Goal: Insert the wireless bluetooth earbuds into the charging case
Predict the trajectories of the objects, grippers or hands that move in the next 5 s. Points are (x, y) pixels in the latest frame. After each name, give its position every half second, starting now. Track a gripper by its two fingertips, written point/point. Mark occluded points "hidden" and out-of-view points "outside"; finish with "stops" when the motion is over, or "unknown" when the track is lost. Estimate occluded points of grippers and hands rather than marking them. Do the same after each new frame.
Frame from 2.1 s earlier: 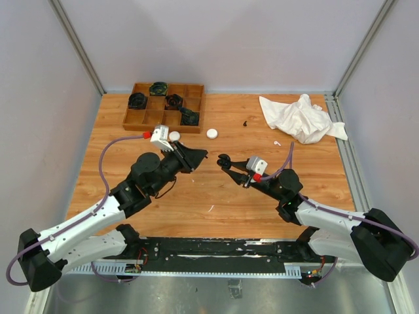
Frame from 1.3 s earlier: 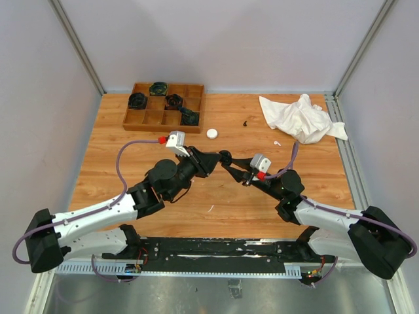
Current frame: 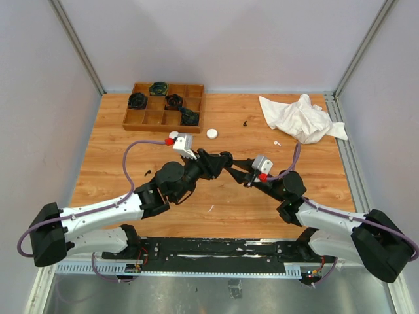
robot's left gripper: (218, 155)/(227, 156) (203, 156)/(216, 155) (168, 158)/(181, 154) (146, 167)/(158, 162) (145, 172)/(157, 168) (151, 177)/(160, 173) (150, 180)/(159, 177) (150, 176)/(156, 174) (152, 176)/(155, 176) (161, 173)/(164, 172) (187, 160)/(190, 160)
robot's right gripper: (223, 164)/(226, 160) (225, 165)/(228, 160) (227, 167)/(230, 162) stops

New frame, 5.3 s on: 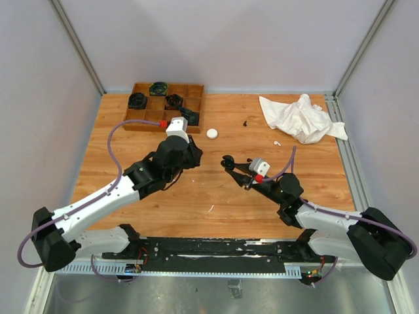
robot's left gripper: (198, 151)/(201, 151) (216, 151)/(219, 152) (223, 150)/(227, 152) (227, 153)/(230, 154) (228, 155)/(231, 156) stops

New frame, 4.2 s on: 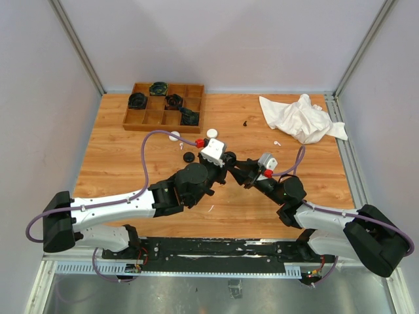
black round charging case: (230, 159) (230, 159) (230, 158) (231, 156) (231, 156) (231, 156) (231, 156) (230, 157) (226, 164) (224, 164) (223, 169)
robot's left gripper: (227, 155)/(230, 157) (227, 156)/(230, 157) (227, 159)/(231, 161) (224, 157)/(236, 162) (225, 154)/(236, 159) (225, 156)/(236, 161) (231, 161)/(241, 166) (227, 154)/(238, 159) (217, 148)/(228, 154) (221, 158)/(229, 164) (222, 159)/(228, 166)
robot's right gripper: (226, 164)/(229, 160) (226, 164)/(229, 160) (226, 164)/(229, 160) (227, 162)/(230, 158) (227, 162)/(230, 157) (227, 162)/(230, 158) (227, 162)/(230, 157) (226, 162)/(229, 158) (222, 169)/(224, 164) (221, 170)/(223, 165) (220, 174)/(222, 169)

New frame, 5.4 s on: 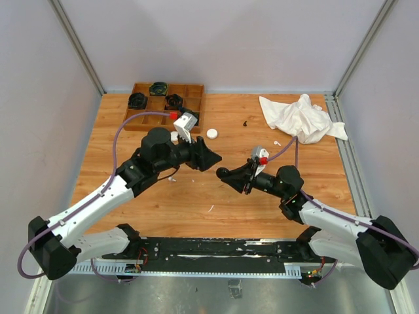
black round charging case: (223, 173) (226, 190) (223, 198) (222, 202) stops
black round charging case: hidden hidden hidden (189, 157) (189, 157) hidden hidden hidden hidden hidden (211, 164)
robot's left gripper: (211, 152)/(221, 157) (183, 165)/(201, 164) (166, 170)/(186, 164) (169, 172)/(188, 165) (177, 163)/(195, 159) (182, 158)/(198, 151) (184, 158)/(194, 152) (188, 164)/(199, 162) (196, 156)/(208, 158) (206, 153)/(217, 160) (209, 158)/(219, 168)
robot's right gripper: (222, 177)/(224, 173) (226, 194)/(229, 192) (222, 205)/(225, 204) (224, 207)/(232, 204) (237, 193)/(250, 188) (244, 186)/(259, 179) (247, 180)/(263, 173) (243, 181)/(258, 174) (238, 171)/(252, 164) (233, 160)/(245, 153) (221, 162)/(230, 155)

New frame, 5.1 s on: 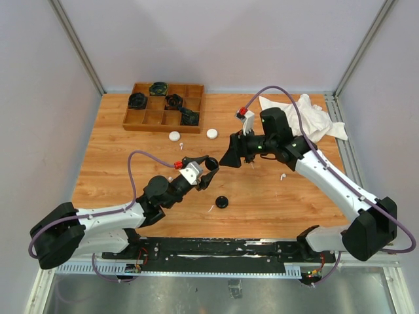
black round charging case: (211, 164) (215, 165) (216, 166) (218, 167) (221, 169) (223, 173) (222, 180) (220, 183) (219, 185) (213, 184) (208, 181)
robot's left gripper: (209, 157)/(219, 167) (214, 159)/(222, 170) (215, 159)/(224, 170) (213, 158)/(225, 174) (211, 164)/(220, 183) (220, 175)/(223, 190) (221, 181)/(223, 190) (221, 184)/(222, 190) (220, 187)/(220, 193) (212, 187)/(214, 192) (208, 182)/(210, 187)
robot's right gripper: (220, 163)/(229, 156) (215, 165)/(222, 159) (216, 165)/(220, 161) (218, 166)/(220, 163) (225, 168)/(226, 163) (225, 177)/(225, 172) (221, 185)/(220, 180) (220, 185)/(220, 179) (223, 175)/(224, 167) (228, 163)/(234, 149) (243, 163)/(253, 154)

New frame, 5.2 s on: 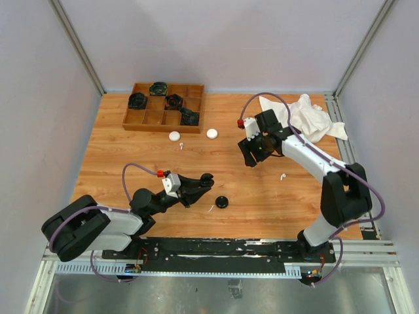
black round charging case: (207, 180) (207, 179) (208, 179) (208, 179) (208, 179) (208, 178) (207, 177) (204, 173) (204, 167) stops
robot's left gripper: (209, 182)/(211, 187) (209, 181)/(211, 186) (209, 181)/(211, 186) (209, 181)/(211, 186) (209, 181)/(212, 185) (209, 181)/(212, 186) (209, 180)/(211, 184) (206, 174)/(208, 179) (205, 168)/(208, 172) stops
robot's right gripper: (246, 164)/(256, 156) (247, 159)/(254, 155) (248, 163)/(253, 159) (249, 163)/(253, 160) (246, 163)/(250, 159) (247, 163)/(251, 160) (249, 164)/(251, 162) (241, 153)/(243, 151) (227, 151)/(230, 148) (216, 160)/(218, 156) (207, 164)/(209, 160)

